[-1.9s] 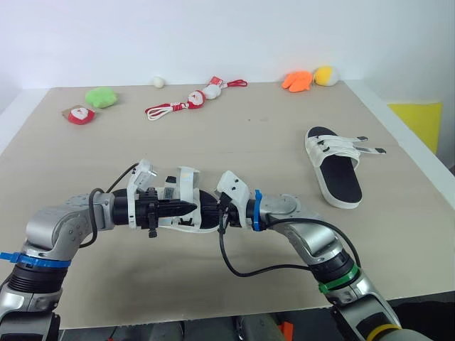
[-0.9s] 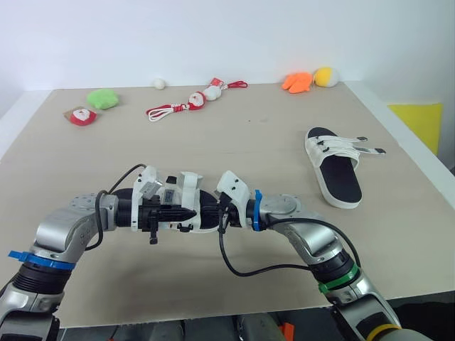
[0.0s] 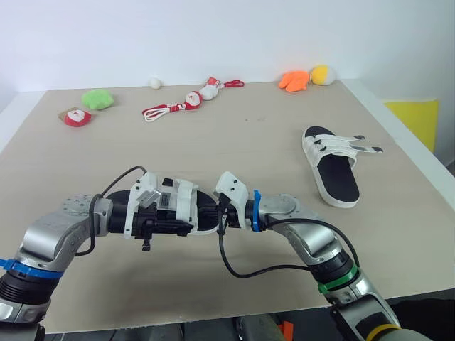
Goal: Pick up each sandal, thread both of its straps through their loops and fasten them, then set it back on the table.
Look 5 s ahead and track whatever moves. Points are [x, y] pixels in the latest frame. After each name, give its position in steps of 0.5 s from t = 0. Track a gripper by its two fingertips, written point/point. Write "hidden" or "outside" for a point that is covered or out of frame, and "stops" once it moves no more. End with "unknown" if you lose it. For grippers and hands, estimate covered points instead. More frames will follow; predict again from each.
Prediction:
left gripper: [191, 224]/[194, 227] [189, 225]/[192, 227] [184, 208]/[187, 215] [184, 188]/[192, 203] [191, 183]/[200, 198] [194, 194]/[201, 203] [192, 208]/[195, 211] [185, 216]/[191, 226] [178, 223]/[187, 241] [174, 230]/[184, 253] [183, 237]/[188, 247]

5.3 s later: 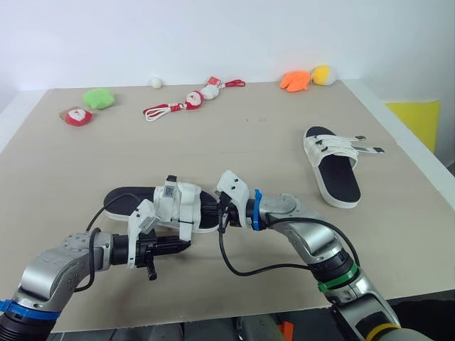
black and white sandal: [163, 207] [162, 209] [160, 210] [159, 212] [159, 212] [159, 212] [158, 213] [156, 215] stops
left gripper: [188, 241]/[191, 244] [179, 271]/[182, 280] [163, 247]/[169, 274] [151, 229]/[158, 267] [171, 286]/[181, 257] [189, 280]/[197, 260] [191, 244]/[197, 232] [191, 203]/[195, 200] [190, 174]/[193, 177] [187, 177]/[190, 181] [184, 181]/[187, 184]

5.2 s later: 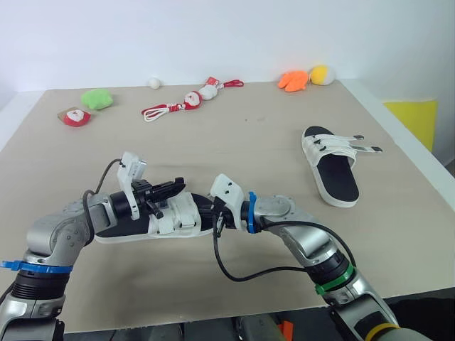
black and white sandal: [156, 217] [156, 217] [156, 217] [156, 217] [156, 217] [157, 217] [159, 217] [159, 210] [130, 190] [72, 174] [77, 179]
left gripper: [183, 182]/[186, 185] [182, 183]/[185, 187] [181, 184]/[184, 188] [170, 179]/[184, 190] [151, 162]/[171, 181] [138, 176]/[153, 179] [151, 222]/[157, 195] [165, 204]/[170, 188] [138, 179]/[137, 166] [82, 157]/[70, 144] [93, 168]/[79, 154]
right gripper: [194, 215]/[193, 210] [194, 215]/[193, 210] [194, 215]/[193, 210] [194, 215]/[193, 210] [194, 215]/[193, 209] [208, 196]/[204, 201] [227, 167]/[222, 192] [224, 162]/[222, 194] [219, 160]/[216, 194] [214, 157]/[209, 190] [226, 159]/[220, 189]

